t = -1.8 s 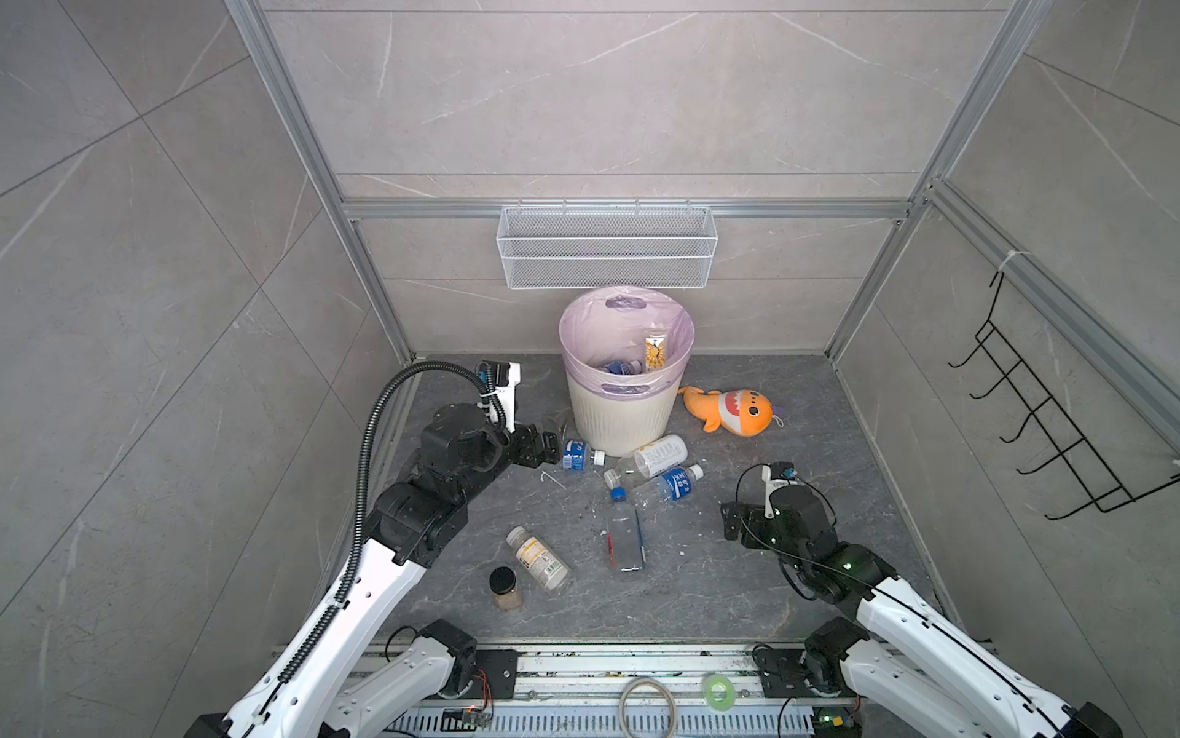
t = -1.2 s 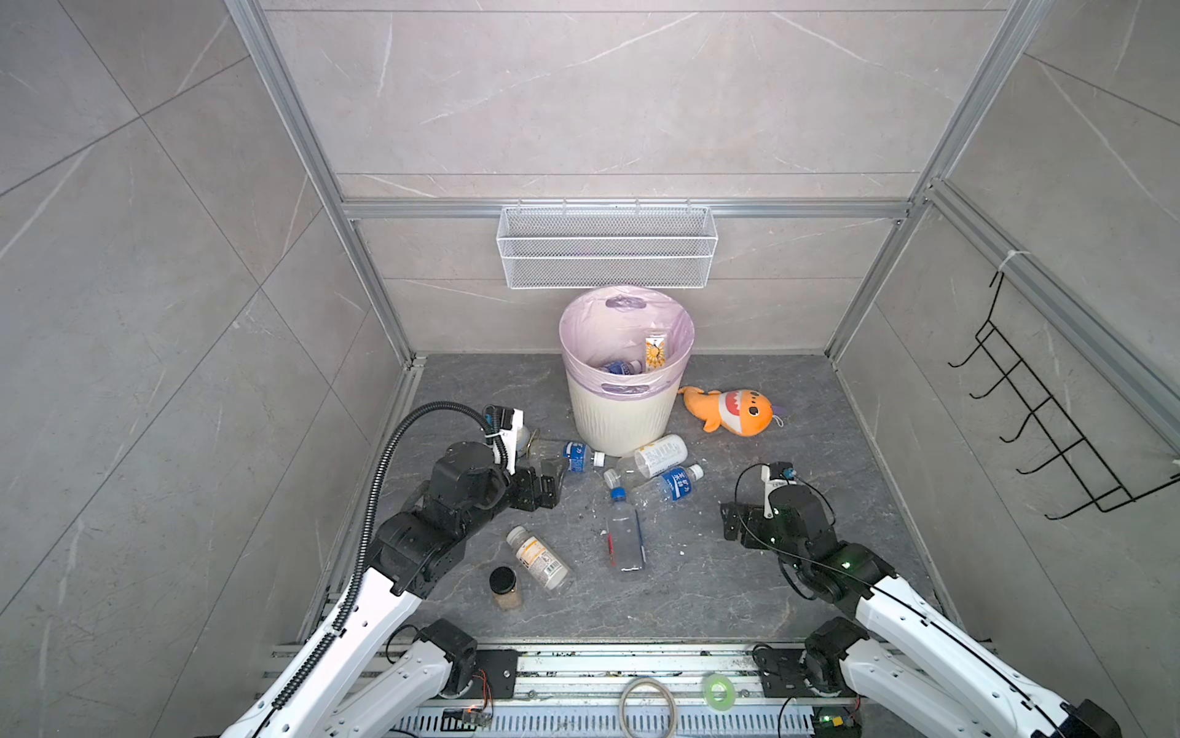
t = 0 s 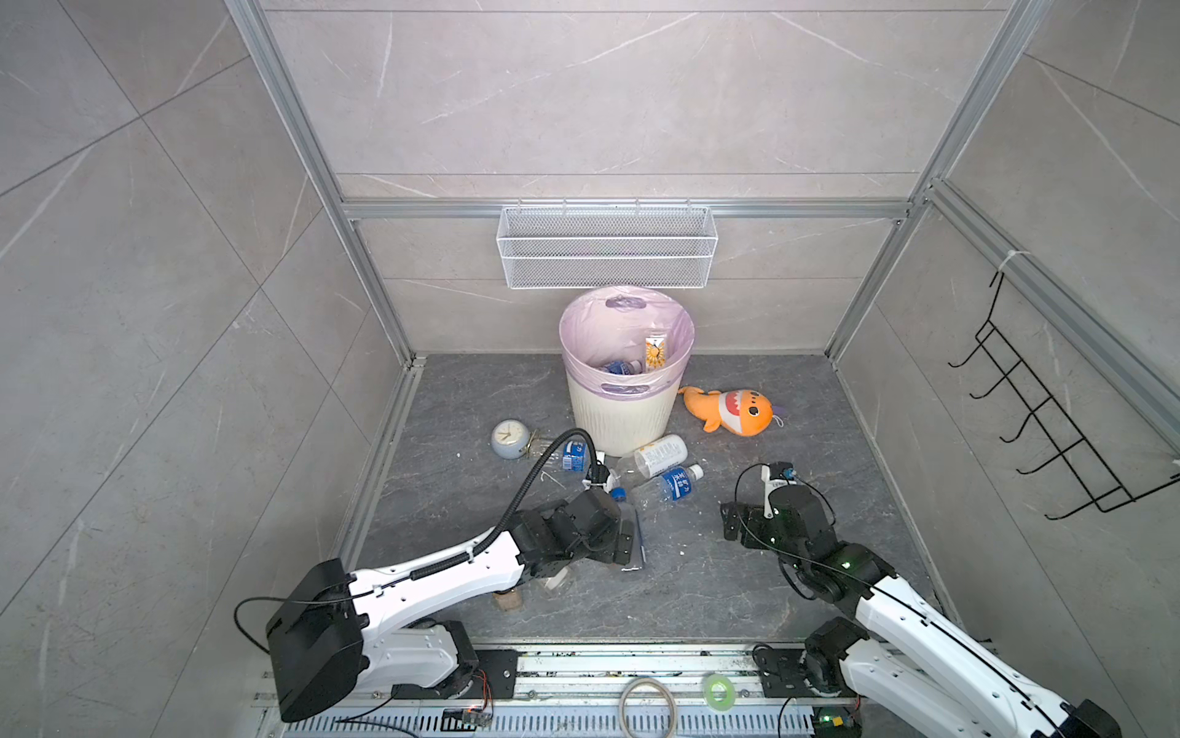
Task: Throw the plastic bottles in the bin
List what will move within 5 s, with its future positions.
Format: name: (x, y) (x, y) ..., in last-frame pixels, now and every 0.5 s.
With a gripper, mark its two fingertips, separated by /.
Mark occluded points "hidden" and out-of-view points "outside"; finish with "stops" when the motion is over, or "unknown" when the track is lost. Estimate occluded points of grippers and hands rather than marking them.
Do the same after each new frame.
square clear bottle with blue cap: (625, 531) (625, 531) (624, 531) (623, 530) (622, 528) (615, 520) (601, 504) (591, 490) (593, 349) (626, 339) (627, 355)
left gripper: (634, 522)/(627, 561) (650, 521)/(644, 558) (635, 528)/(645, 552) (614, 539)/(642, 546) (612, 538)/(640, 545) (602, 531)/(629, 538) (584, 519)/(610, 528) (571, 512)/(598, 522) (575, 375)/(606, 383) (611, 302)/(622, 326) (593, 349)/(592, 375)

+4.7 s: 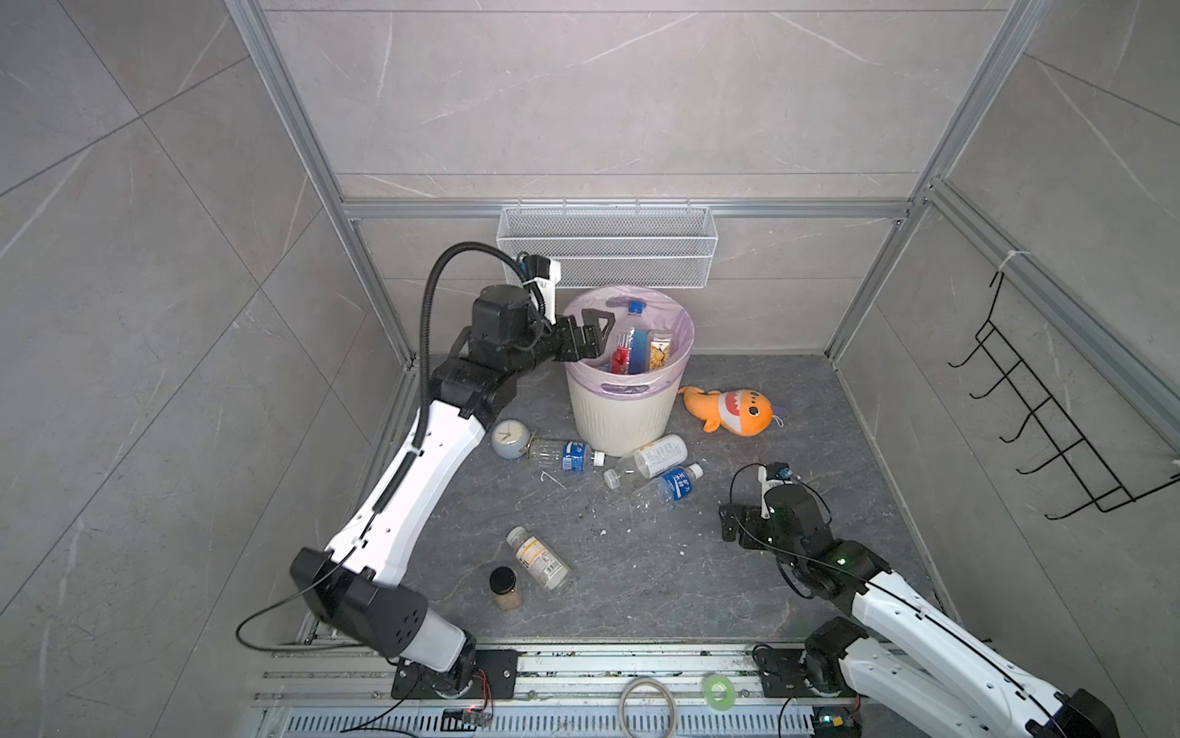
square clear bottle with blue cap: (631, 343) (624, 363) stops
clear bottle with orange and white label: (538, 557) (538, 557) (538, 557) (538, 557) (538, 557) (538, 557) (556, 550) (593, 544) (617, 536) (636, 518) (655, 495)
left gripper: (603, 312)/(610, 334) (586, 373)/(580, 403) (564, 434)/(557, 463) (562, 455)/(556, 484) (560, 472)/(555, 500) (560, 471)/(555, 499) (559, 470)/(554, 498) (559, 472)/(553, 500) (557, 471)/(552, 499) (563, 473)/(557, 501) (568, 474)/(561, 503)
right gripper: (721, 507)/(725, 539) (696, 520)/(706, 553) (627, 554)/(641, 587) (576, 567)/(593, 598) (531, 579)/(551, 609) (531, 580)/(553, 605) (550, 573)/(574, 574) (589, 567)/(615, 556) (612, 560)/(638, 549) (630, 546)/(657, 536) (648, 529)/(675, 519)

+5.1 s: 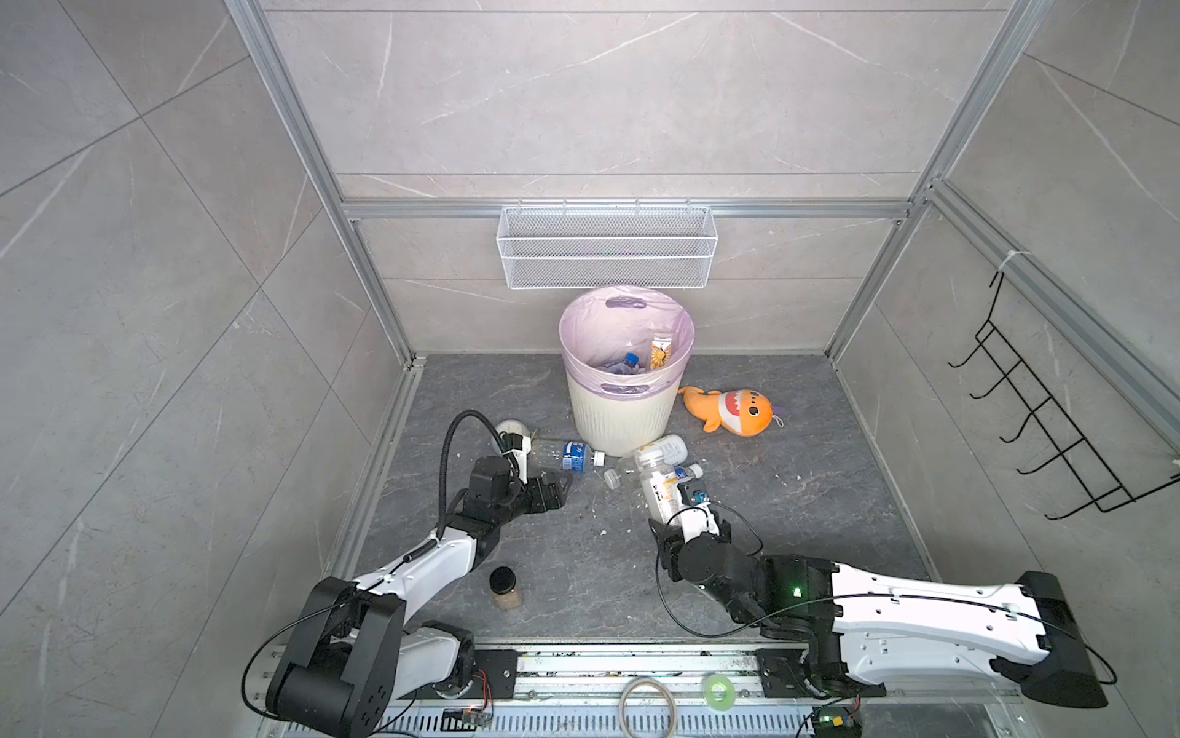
clear bottle with orange and white label: (660, 489) (650, 334) (599, 356) stops
right gripper: (653, 524)/(680, 515) (629, 356)/(651, 371) (616, 293)/(614, 329) (665, 350)/(665, 384) (684, 425)/(681, 454) (675, 460)/(667, 489) (662, 464)/(652, 493) (655, 463)/(646, 493) (667, 478)/(657, 504) (677, 488)/(669, 514) (677, 508)/(695, 518)

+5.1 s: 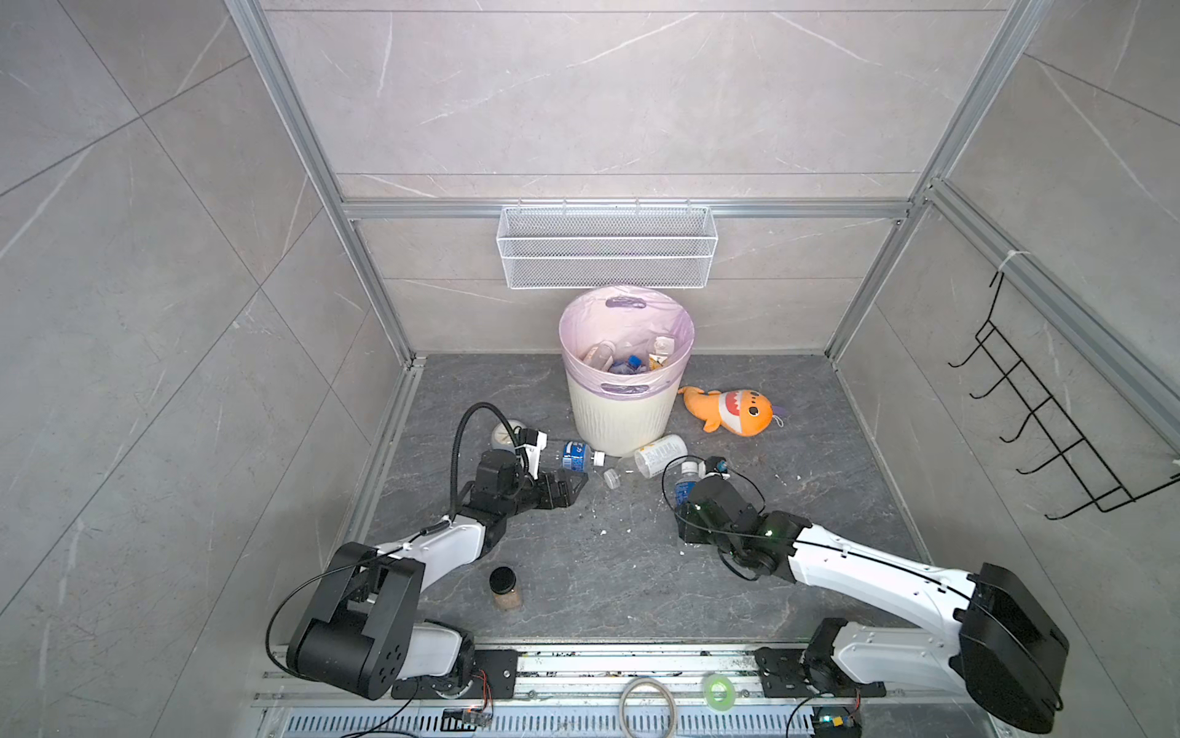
blue-label bottle with white cap: (688, 496) (686, 499) (678, 442) (641, 389) (617, 356) stops
clear bottle with white label: (649, 461) (649, 461) (649, 461) (649, 461) (649, 461) (649, 461) (649, 461) (649, 461) (655, 461) (666, 462) (673, 463)
left gripper: (588, 476)/(573, 504) (590, 476)/(575, 504) (590, 476)/(575, 504) (590, 476)/(575, 504) (596, 480)/(579, 508) (614, 491)/(597, 521) (643, 491)/(626, 521) (658, 483)/(643, 510) (667, 484)/(650, 508) (678, 487)/(659, 509) (688, 478)/(669, 499)
right gripper: (677, 511)/(699, 518) (675, 520)/(700, 522) (671, 460)/(695, 467) (662, 387)/(669, 413) (680, 371)/(678, 408) (712, 457)/(712, 491) (724, 493)/(724, 527) (725, 494)/(725, 528) (727, 487)/(725, 520) stops

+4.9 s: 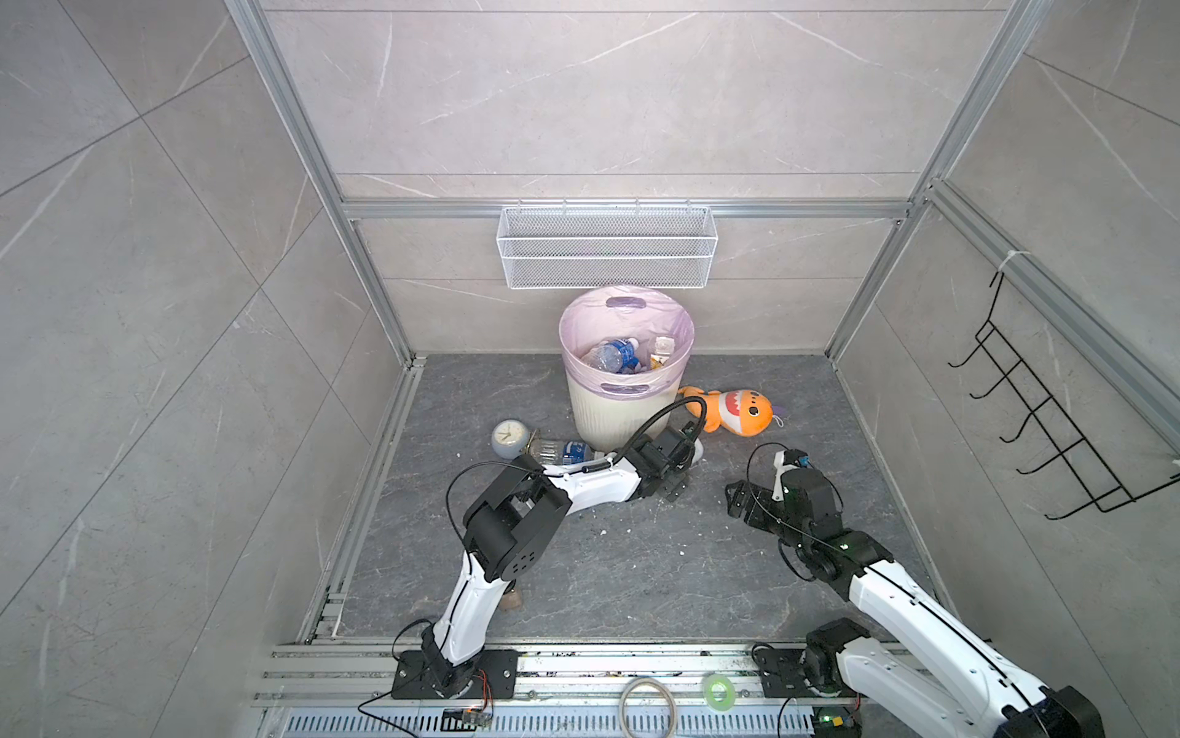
clear bottle with white label: (673, 463) (673, 465) (664, 474) (643, 480) (614, 455) (593, 422) (606, 355) stops
left gripper: (690, 478)/(669, 500) (684, 478)/(667, 496) (671, 493)/(653, 513) (646, 502)/(632, 523) (606, 484)/(612, 499) (580, 449)/(598, 462) (611, 344)/(610, 372) (594, 359)/(592, 390) (565, 405)/(566, 435) (540, 443)/(544, 472) (528, 454)/(535, 481)
right gripper: (728, 483)/(728, 515) (730, 483)/(730, 513) (730, 483)/(730, 513) (727, 486)/(730, 515) (723, 487)/(727, 517) (719, 489)/(724, 518) (716, 489)/(723, 518) (678, 495)/(687, 524) (631, 502)/(642, 531) (588, 500)/(602, 531) (563, 466)/(581, 500)

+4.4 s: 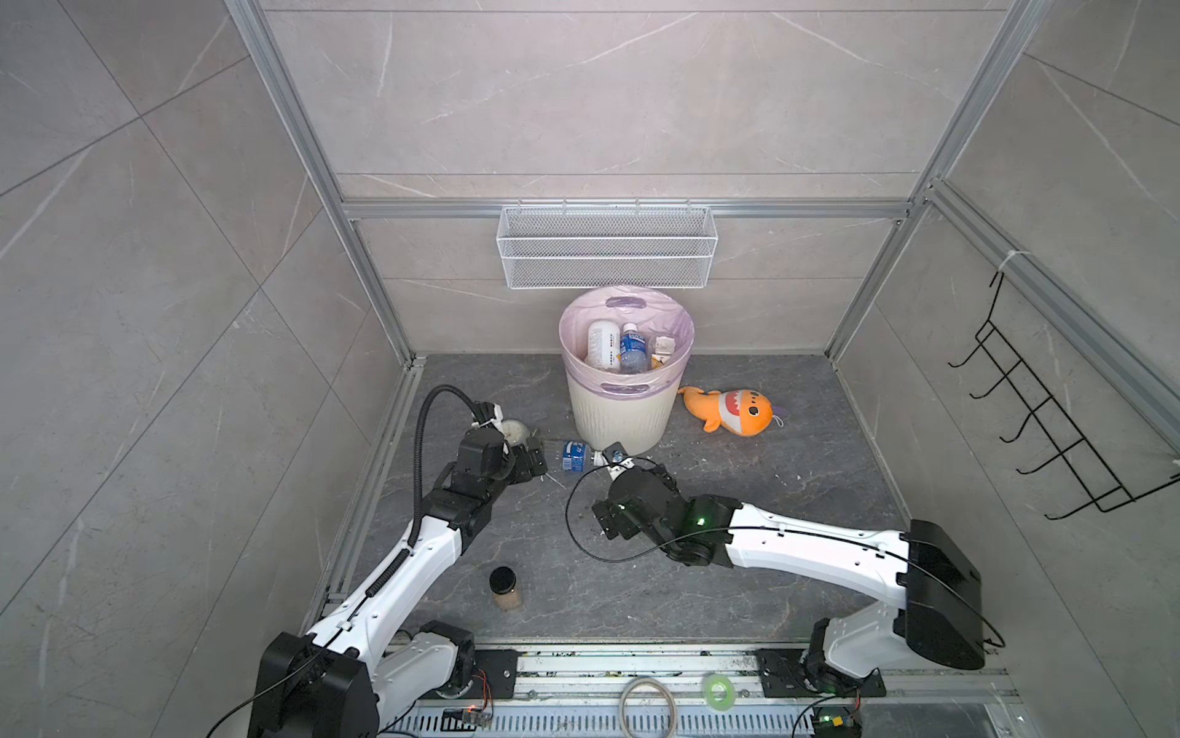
blue-label bottle with white cap: (564, 456) (564, 456) (564, 456) (565, 458) (569, 468) (579, 480) (613, 498) (648, 517) (683, 525) (666, 418) (645, 393)
left gripper: (542, 441)/(546, 470) (530, 452)/(537, 479) (518, 462)/(527, 488) (509, 470)/(520, 494) (512, 469)/(523, 493) (518, 468)/(528, 493) (534, 468)/(538, 493) (550, 467)/(549, 494) (575, 468)/(566, 498) (589, 469)/(577, 499) (592, 467)/(580, 497)
right gripper: (594, 507)/(607, 537) (568, 473)/(586, 507) (542, 439)/(565, 476) (525, 418)/(550, 453) (538, 452)/(563, 460) (556, 483)/(581, 469) (592, 501)/(618, 491) (627, 519)/(656, 513) (656, 520)/(688, 531) (637, 398)/(659, 427) (636, 348)/(646, 383)

